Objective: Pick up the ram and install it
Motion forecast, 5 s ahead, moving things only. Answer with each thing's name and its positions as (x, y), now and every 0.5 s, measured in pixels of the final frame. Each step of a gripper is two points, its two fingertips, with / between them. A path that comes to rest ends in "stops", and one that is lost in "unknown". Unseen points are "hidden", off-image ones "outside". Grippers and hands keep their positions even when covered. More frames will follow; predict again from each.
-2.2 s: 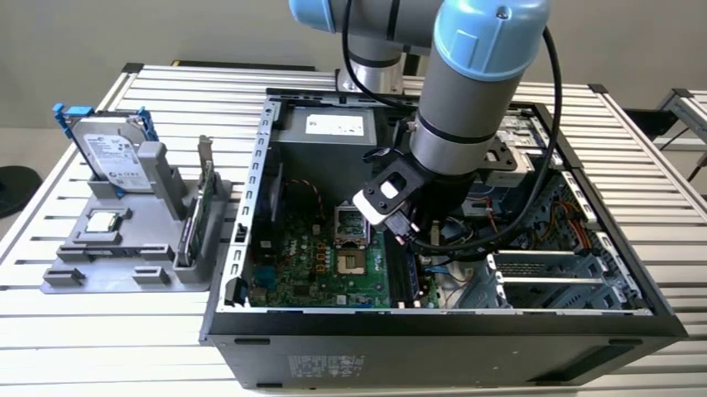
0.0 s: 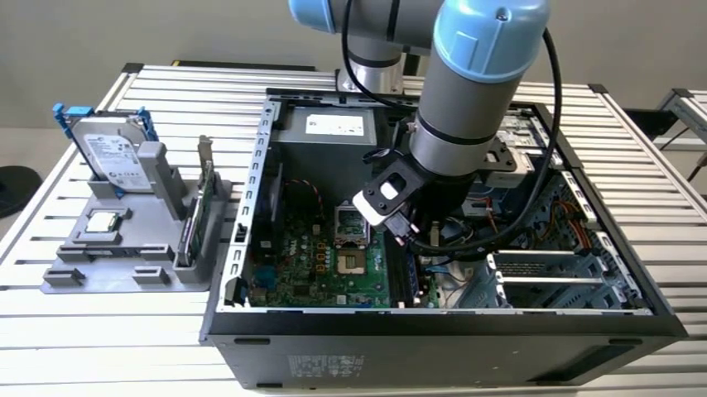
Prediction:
gripper: (412, 251)/(412, 251) (412, 251)/(412, 251) (413, 248)/(413, 248) (416, 239)/(416, 239) (416, 238)/(416, 238) (415, 238)/(415, 238) (415, 238)/(415, 238) (414, 238)/(414, 238) (415, 235)/(415, 235) (417, 230)/(417, 230) (418, 227)/(418, 227)

